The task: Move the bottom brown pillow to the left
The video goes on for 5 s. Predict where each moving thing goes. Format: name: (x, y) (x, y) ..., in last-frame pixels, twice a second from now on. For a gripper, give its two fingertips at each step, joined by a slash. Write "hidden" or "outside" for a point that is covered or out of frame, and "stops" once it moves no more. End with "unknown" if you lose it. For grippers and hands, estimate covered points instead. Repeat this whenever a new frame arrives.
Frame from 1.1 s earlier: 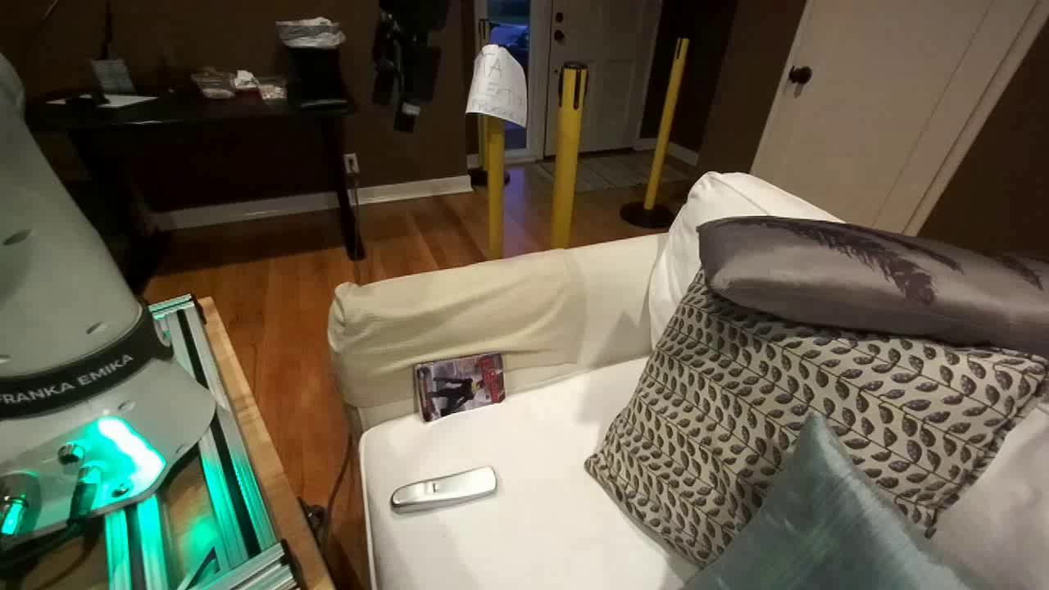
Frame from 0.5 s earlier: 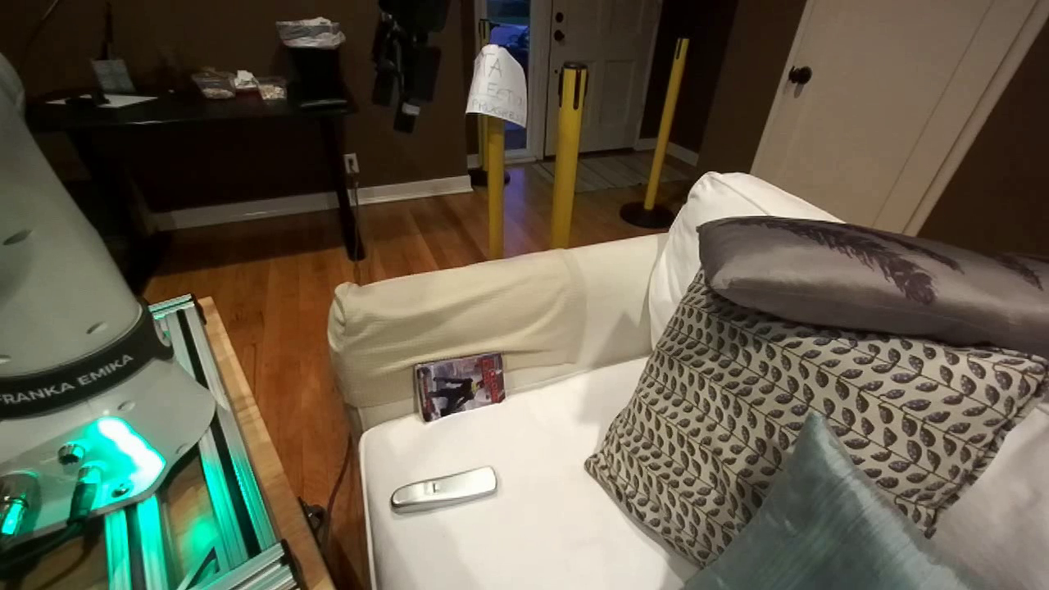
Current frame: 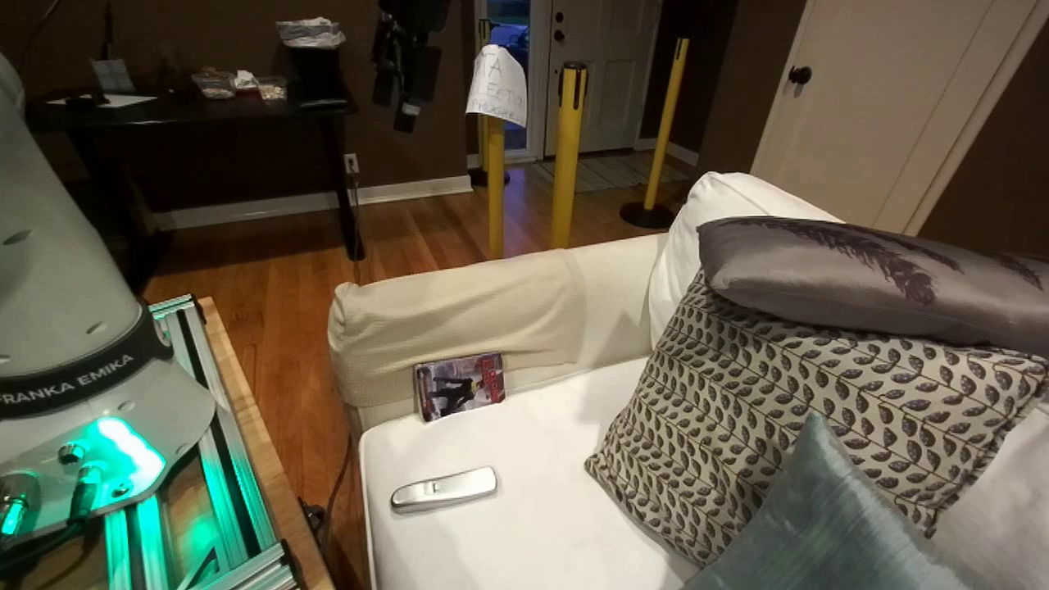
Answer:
gripper: (404, 132)/(382, 107) (457, 148)/(440, 125) (532, 186)/(521, 166) (583, 226)/(578, 211) (587, 260)/(589, 246) (634, 274)/(632, 262) (637, 275)/(635, 263) (673, 295)/(668, 284) (701, 312)/(696, 304) (704, 314)/(703, 312) (694, 308)/(694, 307)

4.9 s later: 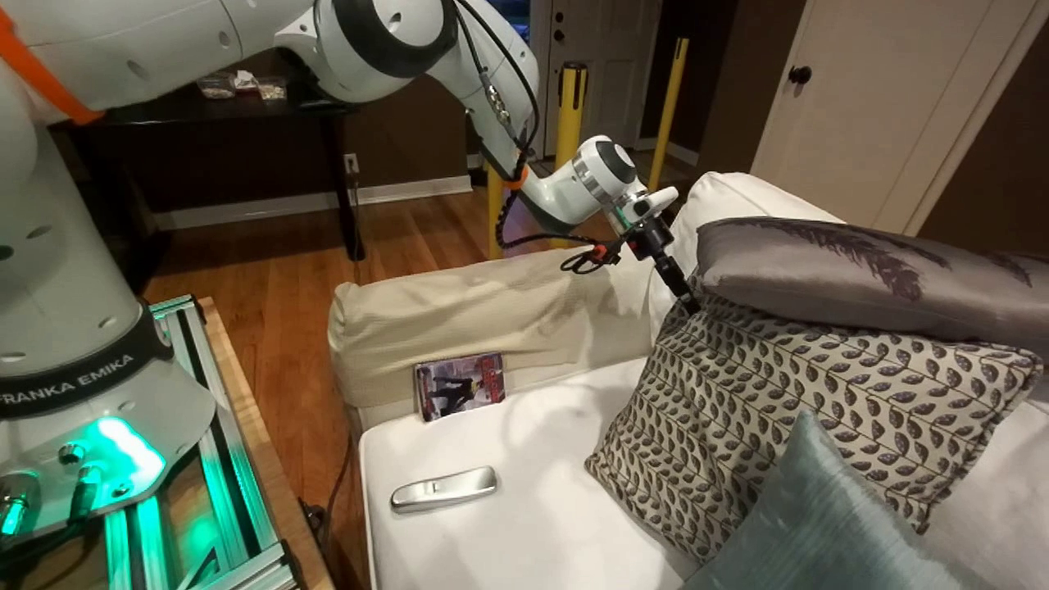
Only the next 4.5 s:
leaf-patterned brown pillow: (797, 424) (760, 404) (680, 369) (649, 357) (617, 346) (602, 340) (589, 336) (579, 333) stops
satin feather-print pillow: (887, 284) (873, 273) (859, 269) (844, 276) (830, 283) (807, 287) (784, 290) (765, 293) stops
gripper: (696, 310)/(696, 309) (663, 295)/(662, 294) (607, 260)/(606, 259) (570, 235)/(567, 234) (561, 232)/(556, 230) (544, 225)/(538, 223) (527, 200)/(507, 193) (584, 183)/(552, 168) (665, 204)/(632, 194) (680, 219)/(648, 210)

